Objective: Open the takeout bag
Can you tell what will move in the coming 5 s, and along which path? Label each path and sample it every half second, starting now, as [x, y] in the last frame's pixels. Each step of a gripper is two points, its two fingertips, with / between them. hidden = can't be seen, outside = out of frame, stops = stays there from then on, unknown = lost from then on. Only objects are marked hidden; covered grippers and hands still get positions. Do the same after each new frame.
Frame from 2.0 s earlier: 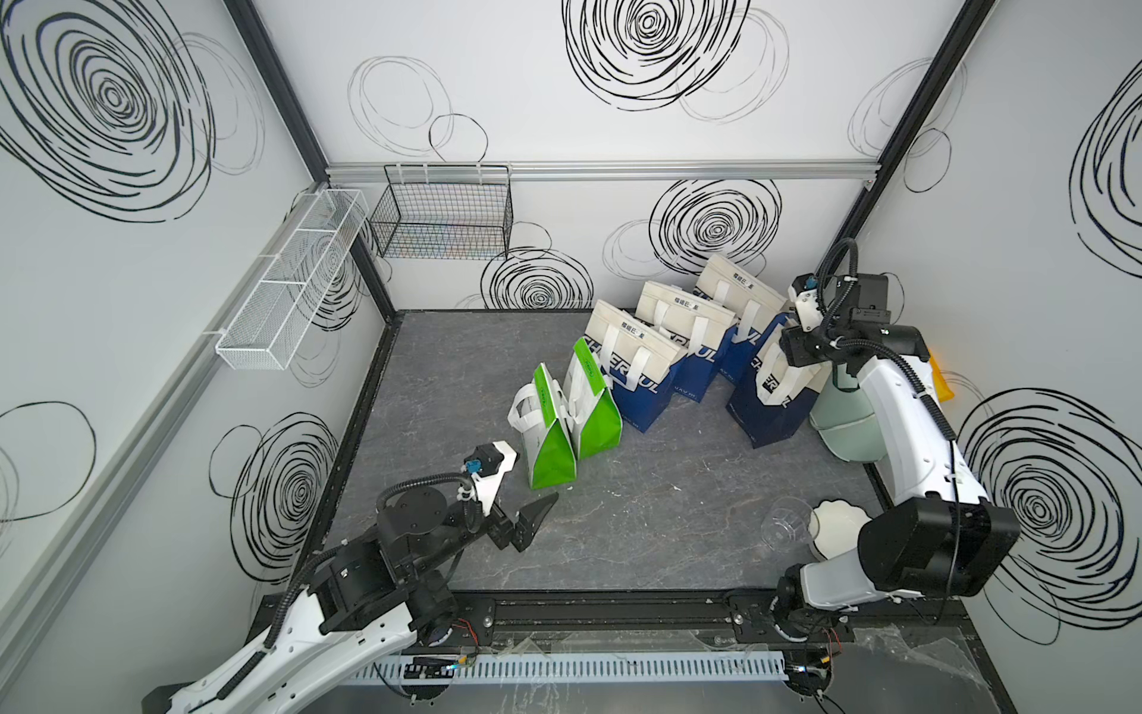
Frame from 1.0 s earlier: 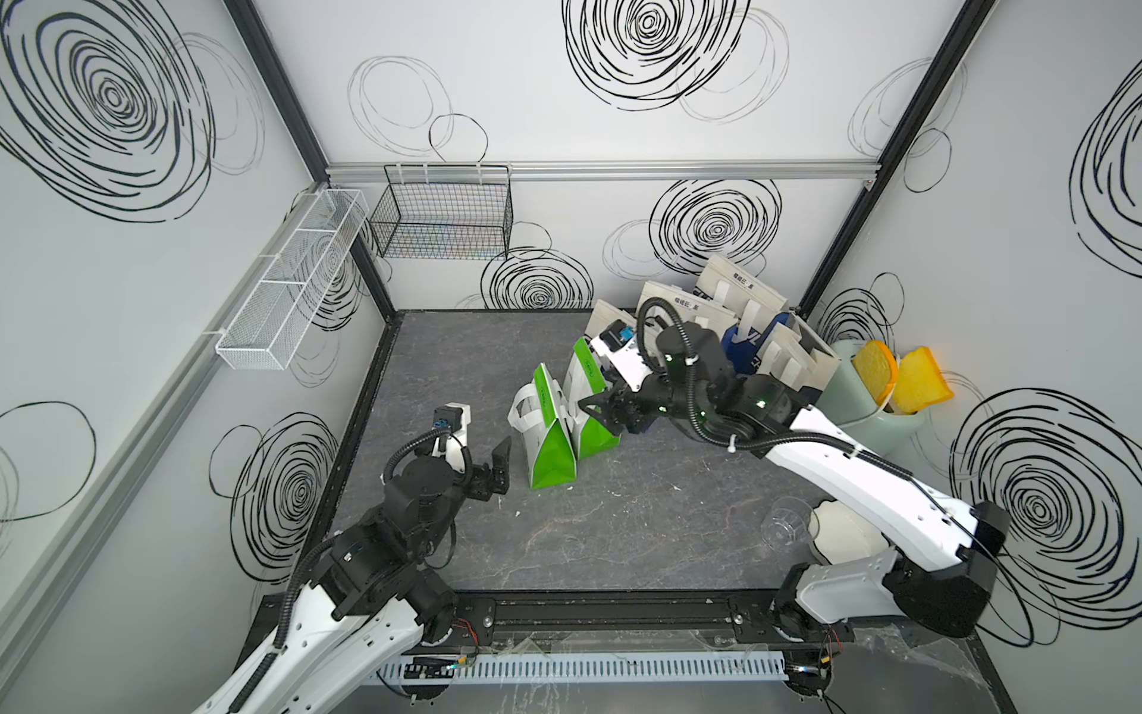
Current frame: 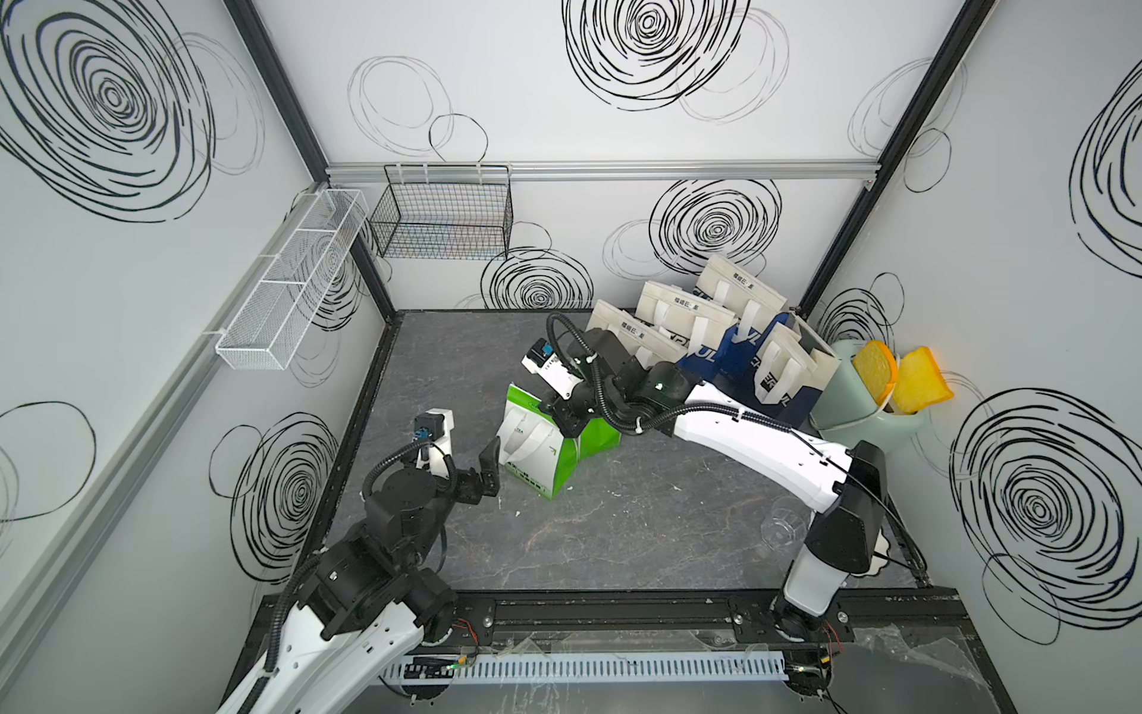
green and white takeout bag: [537, 443] [607, 484] [613, 504] stops
robot's left gripper: [444, 433]/[498, 438] [493, 437]/[535, 470] [565, 463]/[589, 516] [572, 469]/[591, 512] [582, 481]/[593, 507] [588, 492]/[605, 521] [602, 506]/[609, 519] [606, 518]/[607, 519] stops
robot's right gripper: [541, 408]/[541, 407] [611, 449]/[611, 448] [618, 473]/[618, 472] [616, 472]/[613, 436] [622, 488]/[621, 446] [626, 485]/[626, 443] [626, 490]/[626, 449] [616, 527]/[611, 494] [602, 511]/[601, 480] [596, 499]/[597, 471] [592, 487]/[594, 466]

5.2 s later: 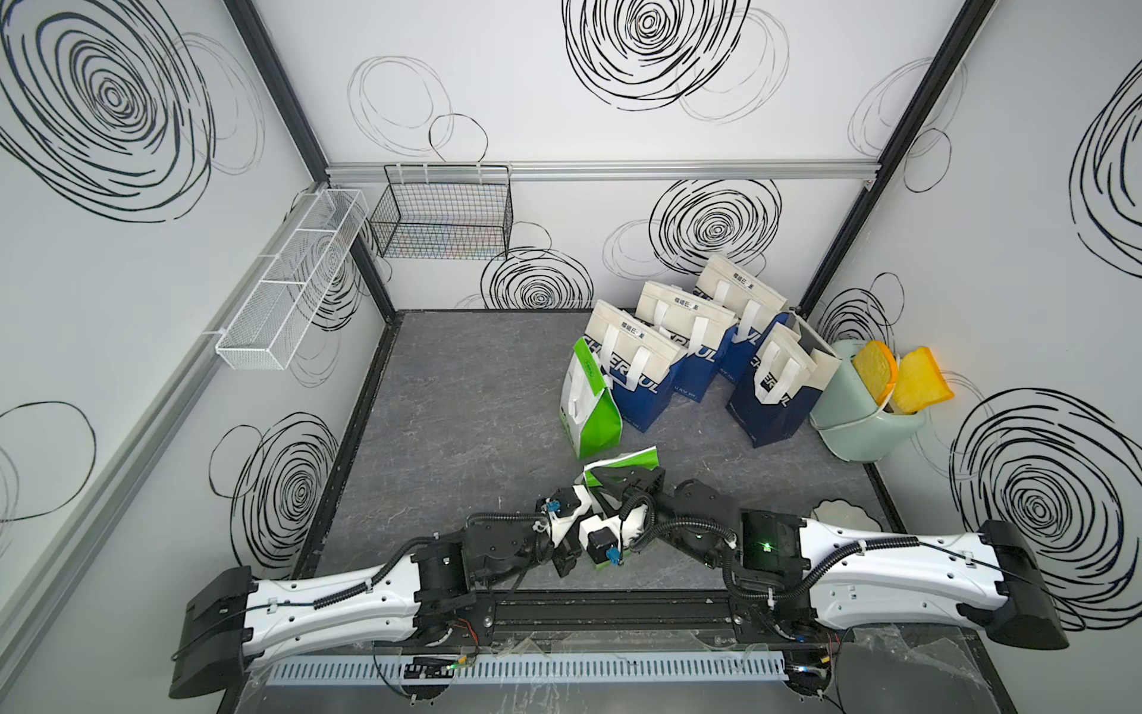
robot's right gripper: [594, 483]/[595, 468] [600, 479]/[600, 478] [599, 478]/[599, 477] [615, 452]/[616, 451] [617, 453]/[618, 451] [618, 450]/[621, 438] [642, 465]/[645, 442] [657, 491]/[656, 464] [652, 475]/[652, 463] stops

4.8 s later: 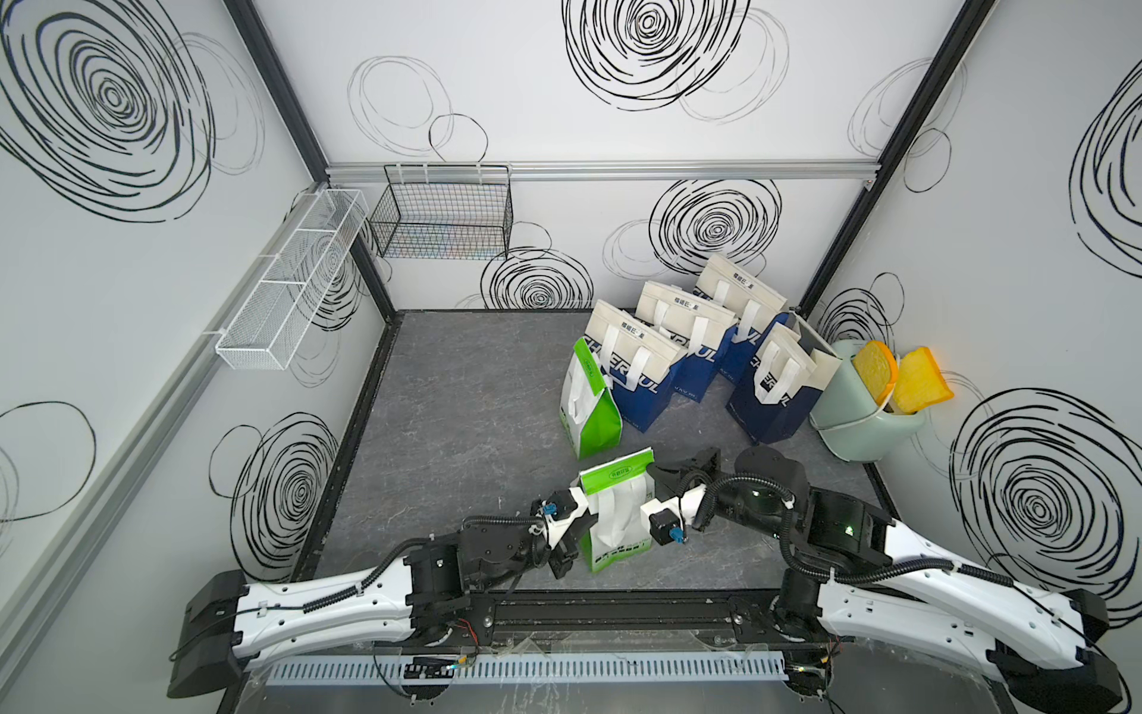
robot's right gripper: [647, 470]/[647, 469] [646, 471]/[646, 470] [654, 499]/[649, 470] [656, 481]/[652, 464] [652, 466]/[650, 455] [649, 460]/[649, 459] [649, 462]/[649, 461] [647, 459]/[647, 458] [646, 454]/[646, 453] [646, 459]/[646, 457] [651, 469]/[652, 450]

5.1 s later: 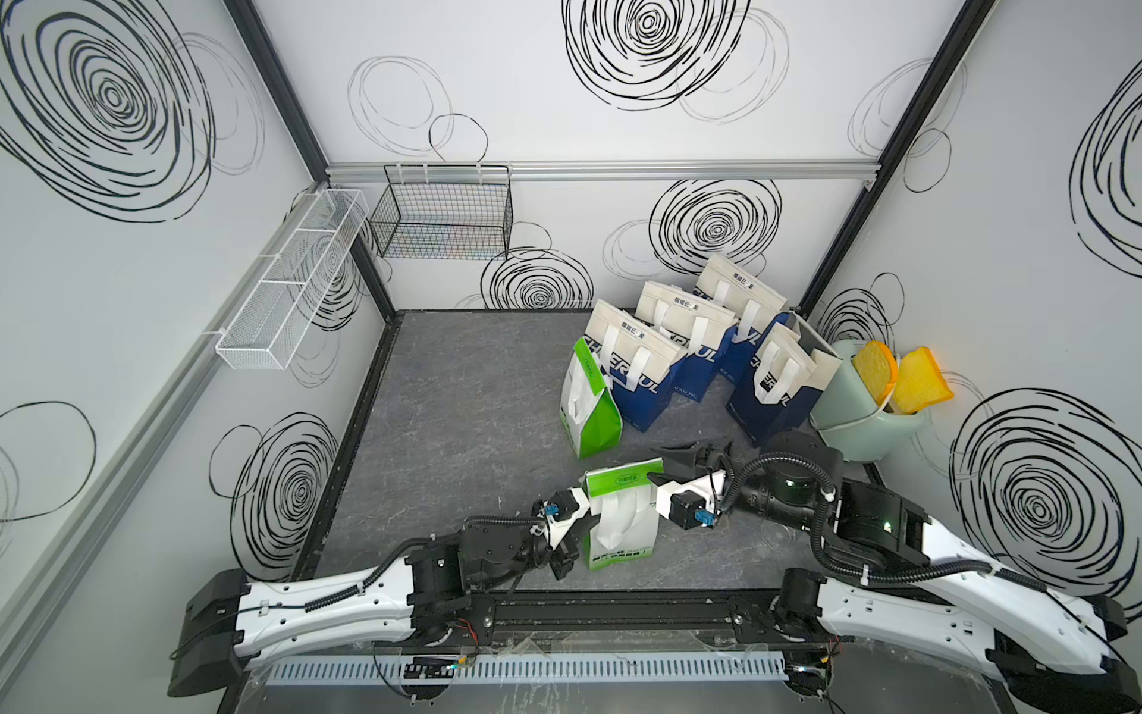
robot's left gripper: [601, 513]/[602, 515] [601, 513]/[602, 515] [601, 513]/[602, 515] [601, 512]/[602, 514] [601, 511]/[602, 513] [601, 511]/[602, 512] [601, 511]/[602, 513] [601, 512]/[602, 513] [593, 500]/[607, 521] [585, 490]/[608, 523] [577, 479]/[602, 513]
robot's right gripper: [648, 474]/[650, 450] [627, 499]/[625, 473] [623, 488]/[623, 466] [622, 477]/[622, 472] [622, 474]/[622, 472] [622, 471]/[622, 470] [620, 451]/[620, 450] [624, 441]/[625, 440] [624, 438]/[624, 437] [630, 442]/[638, 409] [646, 457]/[651, 416]

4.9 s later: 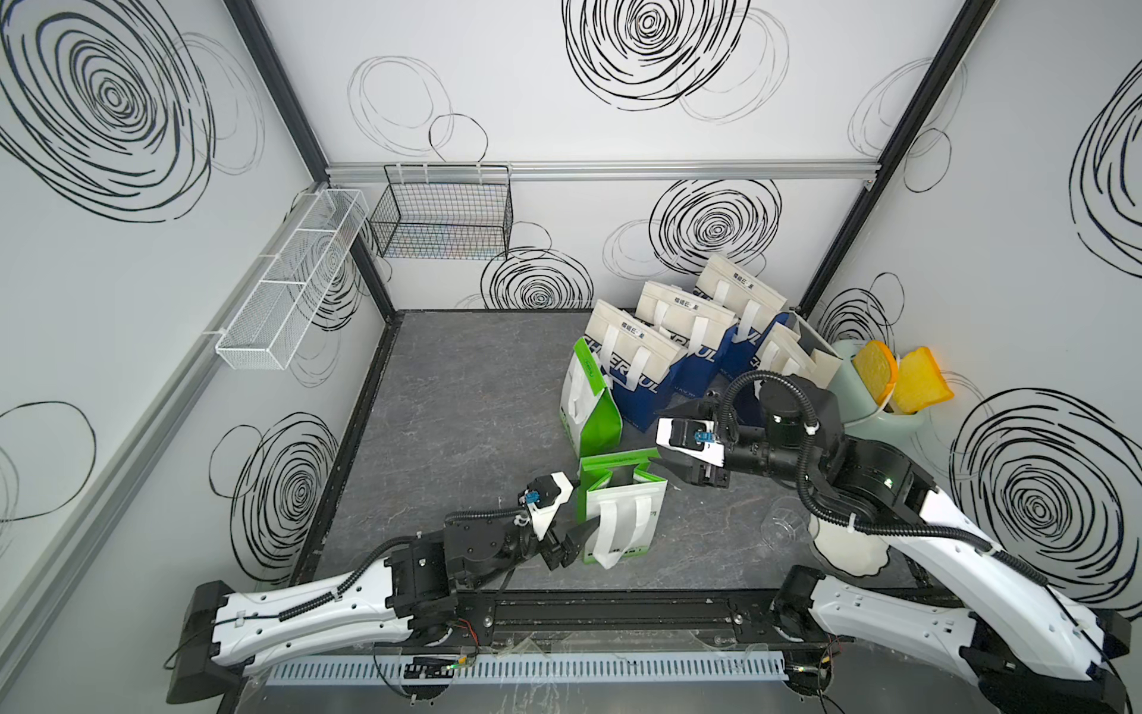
green and white takeout bag: [621, 507] [620, 507] [618, 504] [625, 495] [668, 462] [706, 430] [733, 405] stops
robot's left gripper: [579, 482]/[603, 516] [565, 478]/[591, 514] [545, 474]/[573, 511] [544, 476]/[571, 512] [548, 479]/[574, 516] [547, 483]/[572, 522] [549, 486]/[573, 525] [541, 480]/[569, 518] [511, 460]/[548, 490] stops
robot's right gripper: [650, 457]/[656, 414] [622, 467]/[622, 430] [615, 473]/[614, 442] [615, 455]/[615, 454] [688, 409]/[689, 408] [748, 366]/[748, 366] [767, 354]/[770, 352] [724, 334]/[754, 316] [616, 354]/[640, 340] [582, 367]/[602, 355] [590, 377]/[592, 375]

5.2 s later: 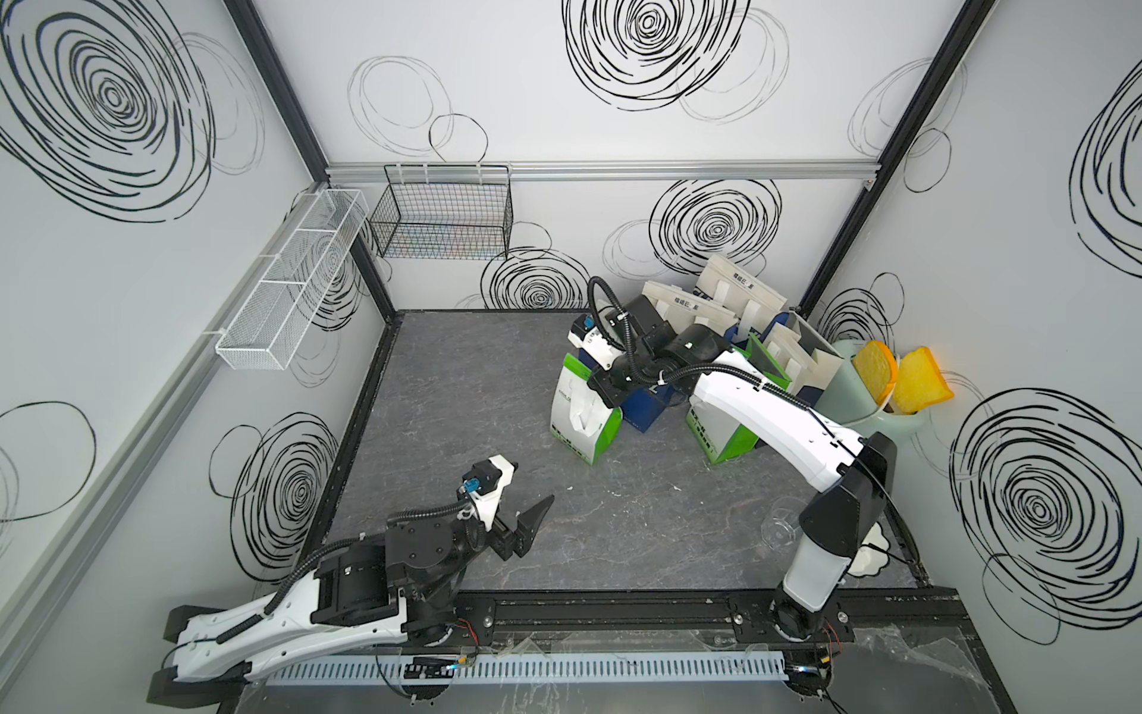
green and white takeout bag: [587, 409] [623, 489] [618, 488] [617, 503] [617, 503] [616, 502] [608, 493] [614, 493] stops
robot's left gripper: [517, 465]/[553, 496] [541, 469]/[570, 504] [573, 473]/[600, 507] [583, 475]/[605, 502] [597, 489]/[601, 495] [597, 494]/[598, 495] [583, 480]/[584, 481] [593, 483]/[594, 484] stops
robot's right gripper: [589, 385]/[591, 384] [631, 448]/[632, 446] [626, 464]/[626, 462] [625, 470]/[625, 468] [625, 473]/[624, 469] [627, 473]/[625, 432] [623, 475]/[630, 435] [621, 488]/[625, 459] [609, 486]/[612, 459] [599, 480]/[601, 454] [592, 467]/[596, 441]

